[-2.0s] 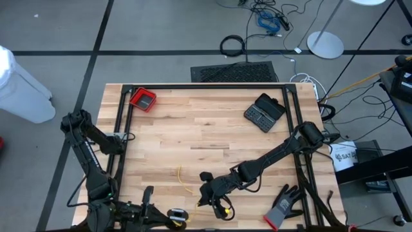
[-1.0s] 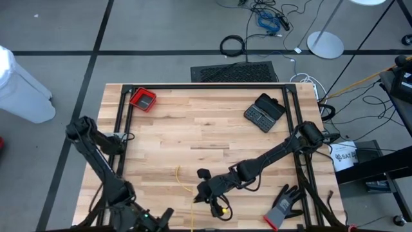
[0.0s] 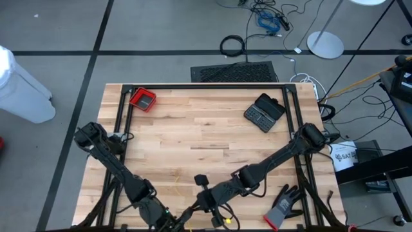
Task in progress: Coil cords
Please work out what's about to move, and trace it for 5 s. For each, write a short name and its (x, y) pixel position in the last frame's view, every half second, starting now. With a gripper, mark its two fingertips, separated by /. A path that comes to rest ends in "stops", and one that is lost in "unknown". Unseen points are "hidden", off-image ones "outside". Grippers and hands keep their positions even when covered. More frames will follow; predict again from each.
yellow cord: (182, 200) (184, 202) (187, 207) (194, 215) (200, 223) (195, 221) (190, 219) (185, 217) (189, 218) (192, 219) (194, 221)
black cord spool: hidden hidden (198, 228) (197, 222) (196, 216) (187, 214) (179, 211) (171, 209) (172, 218) (173, 228) hidden
robot's left gripper: outside outside outside (194, 225)/(194, 225) (189, 218)/(189, 218) (178, 214)/(178, 214) (165, 212)/(165, 212) (164, 214)/(164, 214) (164, 224)/(164, 224) outside outside
robot's right gripper: (190, 210)/(190, 210) (195, 212)/(195, 212) (197, 214)/(197, 214) (205, 223)/(205, 223) (214, 228)/(214, 228) (215, 226)/(215, 226) (215, 225)/(215, 225) (213, 223)/(213, 223) (206, 223)/(206, 223) (203, 223)/(203, 223) outside

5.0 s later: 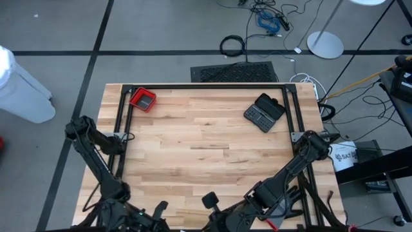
yellow cord: (194, 220) (188, 223) (200, 228) hidden hidden hidden hidden hidden hidden hidden hidden
robot's right gripper: (201, 231)/(201, 231) (196, 230)/(195, 229) outside/(199, 228) outside/(199, 230) outside outside outside outside outside outside outside

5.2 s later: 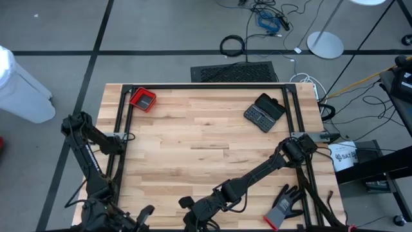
robot's right gripper: outside (180, 228)/(180, 228) (177, 220)/(177, 220) (176, 213)/(176, 213) (175, 210)/(175, 210) (179, 206)/(179, 206) (181, 207)/(181, 207) (181, 207)/(181, 207) (181, 210)/(181, 210) stops

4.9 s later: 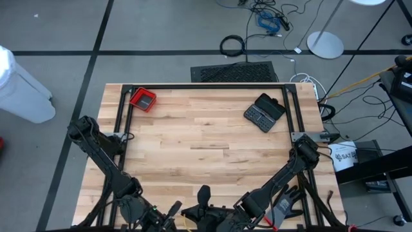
yellow cord: (186, 224) (186, 223) (184, 223) (184, 225) (187, 227) (190, 226) (190, 219) (190, 211) (187, 210) (182, 215) (179, 221)
black cord spool: hidden hidden hidden hidden hidden hidden hidden (188, 202) (185, 204) (181, 207) (177, 216)
robot's left gripper: outside outside outside outside outside (189, 231)/(189, 231) (192, 225)/(192, 225) (187, 210)/(187, 210) (178, 210)/(178, 210) (176, 211)/(176, 211) (169, 220)/(169, 220)
robot's right gripper: (182, 212)/(182, 212) (181, 208)/(181, 208) (180, 210)/(180, 210) (181, 212)/(181, 212) (184, 220)/(184, 220) (189, 226)/(189, 226) (194, 220)/(194, 220) (198, 209)/(198, 209) (199, 207)/(199, 207) (188, 212)/(188, 212) (189, 211)/(189, 211)

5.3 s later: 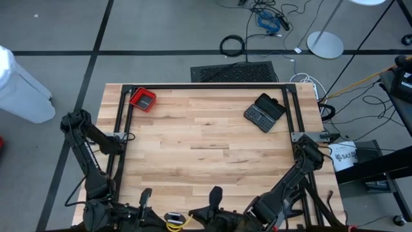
robot's left gripper: (167, 228)/(167, 228) (167, 228)/(167, 228) (167, 229)/(167, 229) outside outside outside outside outside outside stops
robot's right gripper: (190, 212)/(190, 212) (189, 212)/(189, 211) (193, 220)/(192, 215) (213, 231)/(211, 223) outside outside outside outside outside stops

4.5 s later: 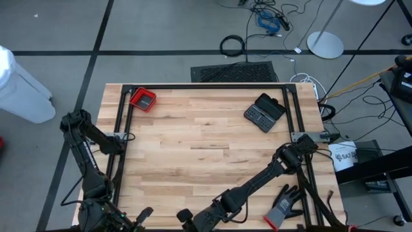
robot's right gripper: outside outside outside outside outside (172, 220)/(172, 220) (170, 205)/(170, 205) (171, 204)/(171, 204) (174, 205)/(174, 205) (174, 211)/(174, 211) (173, 209)/(173, 209)

